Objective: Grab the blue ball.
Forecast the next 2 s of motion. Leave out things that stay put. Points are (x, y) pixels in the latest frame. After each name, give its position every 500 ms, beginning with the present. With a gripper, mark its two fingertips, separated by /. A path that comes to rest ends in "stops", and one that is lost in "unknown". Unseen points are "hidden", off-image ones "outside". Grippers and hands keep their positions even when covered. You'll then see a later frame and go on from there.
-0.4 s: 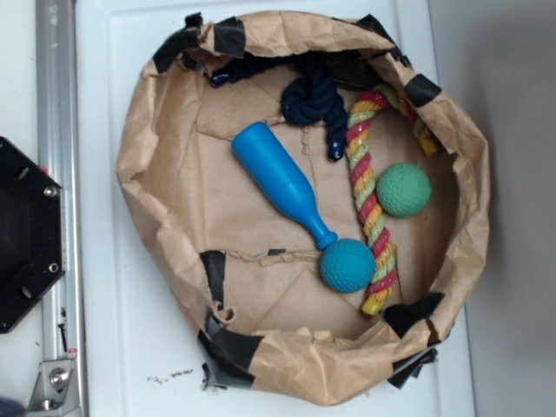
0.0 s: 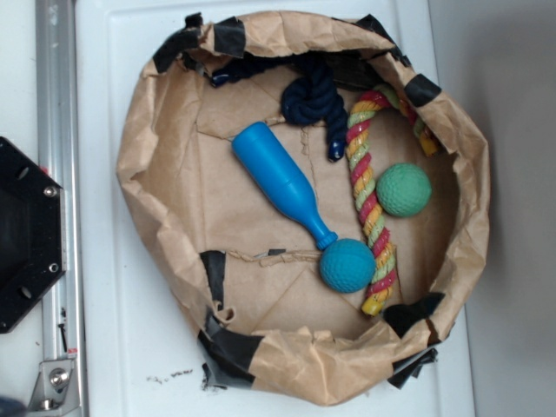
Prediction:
robot's right gripper: outside (201, 114)/(197, 224) (332, 174)/(310, 259) (373, 280)/(326, 339) (352, 261)/(324, 304)

